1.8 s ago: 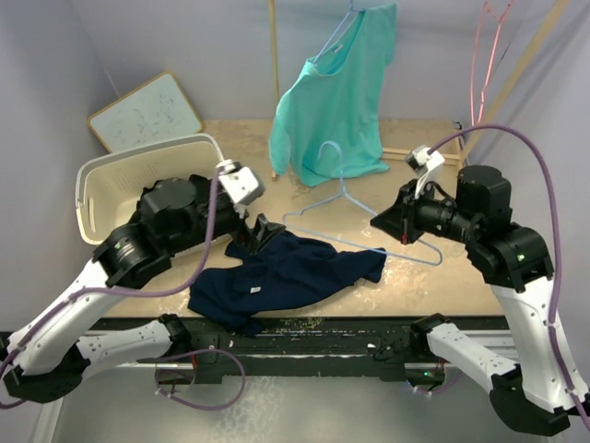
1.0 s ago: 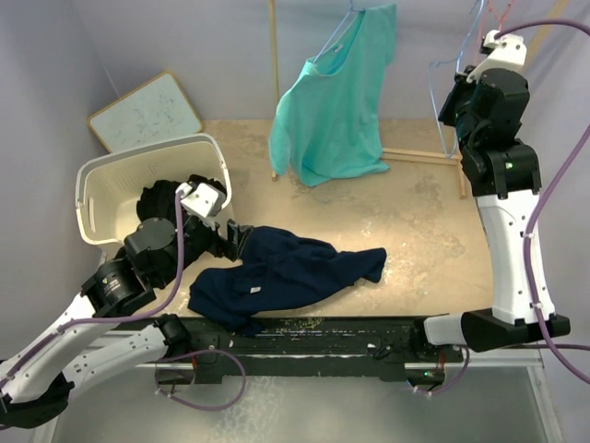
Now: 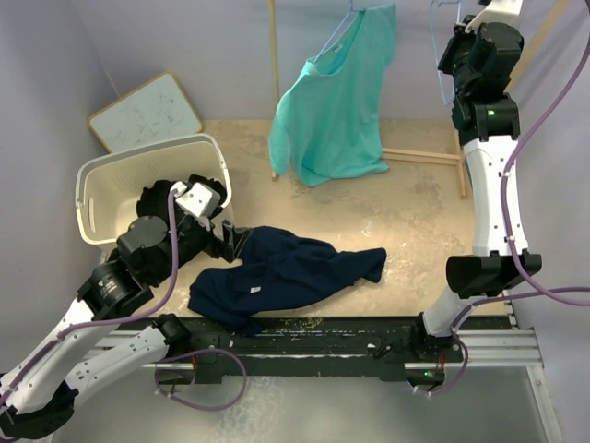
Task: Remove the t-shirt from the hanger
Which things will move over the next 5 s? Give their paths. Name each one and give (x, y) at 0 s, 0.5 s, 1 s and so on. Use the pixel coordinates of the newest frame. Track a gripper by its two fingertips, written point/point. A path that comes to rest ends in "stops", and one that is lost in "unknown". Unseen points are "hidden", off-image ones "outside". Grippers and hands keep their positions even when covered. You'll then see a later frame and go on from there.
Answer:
navy t-shirt: (279, 276) (279, 276) (279, 276) (279, 276) (285, 275) (294, 275) (273, 144) (174, 140) (168, 178) (170, 181) (181, 166)
light blue wire hanger: (452, 37) (458, 47) (453, 49) (449, 49) (450, 48) (453, 52) (456, 53) stops
robot's left gripper: (225, 208)/(252, 227) (235, 209)/(261, 230) (255, 217)/(279, 241) (282, 247)/(305, 267) (290, 259)/(311, 281) (317, 268)/(317, 269) (246, 133)/(248, 134) (155, 112)/(158, 112) (150, 161)/(153, 161) (148, 143)/(150, 142) (160, 161)/(163, 160)
robot's right gripper: (455, 40)/(455, 40) (449, 63)/(457, 65) (435, 108)/(470, 114) (402, 201)/(432, 198) (387, 214)/(414, 208) (387, 216)/(414, 210) (389, 212)/(415, 207) stops

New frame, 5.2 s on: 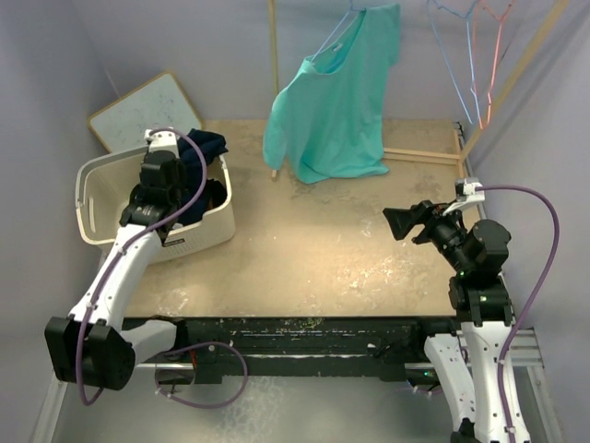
navy t-shirt: (192, 176) (191, 191) (186, 199) stops
teal t-shirt: (335, 105) (335, 105) (335, 105) (335, 105) (336, 104) (349, 107) (360, 110) (364, 112) (367, 112) (372, 111) (375, 148)
light blue wire hanger: (343, 43) (343, 43) (343, 43) (343, 43) (345, 42) (356, 41) (369, 40) (380, 39) (386, 39) (387, 43) (372, 89)
robot's left gripper: (165, 177)/(168, 177) (160, 208)/(169, 206) (156, 187)/(188, 178) (203, 187)/(203, 187) (205, 188)/(207, 189) (206, 188)/(207, 189) (206, 188)/(208, 189) (207, 188)/(209, 189) (208, 189)/(210, 189) (202, 184)/(229, 194) (214, 176)/(239, 189)
robot's right gripper: (385, 209)/(410, 206) (385, 209)/(410, 206) (376, 208)/(397, 204) (323, 100)/(350, 95) (307, 61)/(335, 65) (331, 67)/(353, 71) (363, 57)/(380, 60) (367, 59)/(368, 59) (384, 56)/(384, 56) (382, 45)/(382, 45) (387, 88)/(387, 88)

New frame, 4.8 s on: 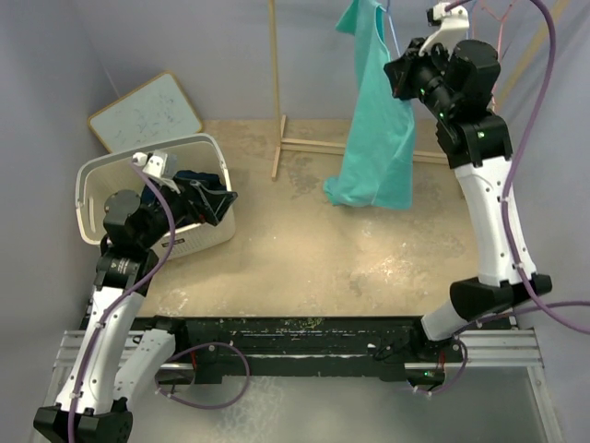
teal t-shirt: (377, 114) (372, 213) (341, 249) (335, 254) (330, 250) (287, 229) (275, 230) (277, 231) (277, 232) (276, 233) (249, 252)
light blue wire hanger: (389, 50) (340, 166) (329, 216) (328, 216) (320, 197) (287, 176) (278, 185) (273, 191) (270, 188) (267, 177) (279, 183)
robot's left gripper: (208, 182)/(235, 192) (238, 154)/(254, 175) (282, 169)/(284, 202) (297, 191)/(294, 214) (299, 203)/(299, 203) (259, 183)/(259, 183) (252, 195)/(252, 195) (245, 199)/(245, 199) (239, 201)/(239, 201) (235, 194)/(235, 194) (251, 193)/(251, 193)
robot's right gripper: (387, 65)/(388, 65) (354, 187)/(354, 187) (350, 238)/(350, 238) (350, 240)/(350, 240) (352, 226)/(355, 216) (384, 192)/(405, 185) (372, 204)/(396, 188) (367, 222)/(388, 199) (393, 191)/(393, 191) (401, 192)/(401, 192) (380, 222)/(395, 202)

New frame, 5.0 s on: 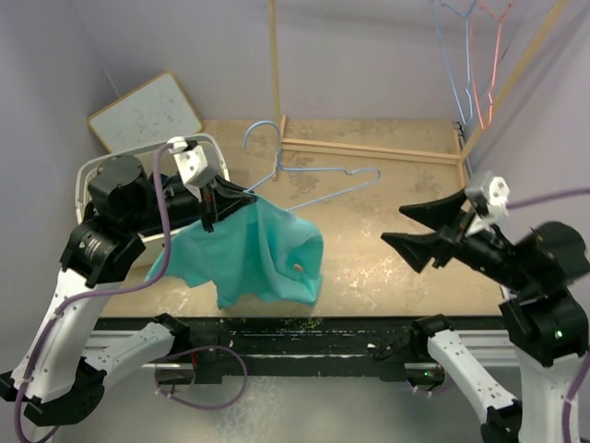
teal t-shirt: (247, 253) (253, 267) (259, 264) (264, 254) (267, 244) (270, 253) stops
light blue wire hanger: (280, 184) (298, 222) (307, 220) (322, 201) (359, 176) (404, 122) (424, 64) (423, 39) (408, 50) (410, 52) (415, 51)
robot's left gripper: (256, 196)/(256, 196) (272, 231)/(272, 231) (279, 221)/(279, 221) (278, 189)/(282, 218) (248, 176)/(268, 200) (232, 195)/(254, 211) (227, 196)/(249, 212) (228, 197)/(250, 213) (231, 199)/(254, 216) (260, 215)/(280, 233) (272, 250)/(297, 262)
robot's right gripper: (383, 229)/(398, 205) (370, 229)/(381, 205) (366, 227)/(366, 225) (369, 221)/(369, 221) (391, 199)/(392, 198) (421, 150)/(421, 150) (436, 76)/(437, 76) (425, 56)/(426, 57) (406, 76)/(419, 78) (405, 141)/(440, 145) (388, 195)/(417, 198)

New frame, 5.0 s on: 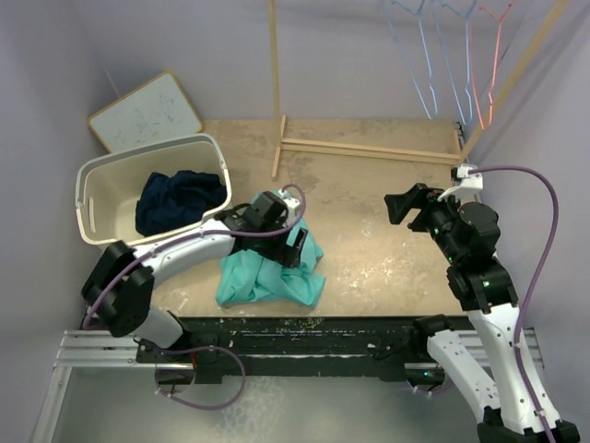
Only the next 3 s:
teal t-shirt: (270, 254) (266, 252) (274, 236) (224, 136) (189, 182) (189, 196) (189, 198)
robot's left gripper: (272, 253)/(297, 265) (263, 265)/(278, 272) (284, 219)/(284, 219) (164, 111)/(164, 111) (171, 174)/(171, 174) (203, 215)/(214, 210) (182, 172)/(212, 165)
robot's right gripper: (387, 196)/(416, 198) (384, 200)/(412, 201) (385, 199)/(412, 201) (383, 201)/(410, 204) (378, 201)/(404, 203) (379, 202)/(404, 204) (373, 202)/(399, 204)

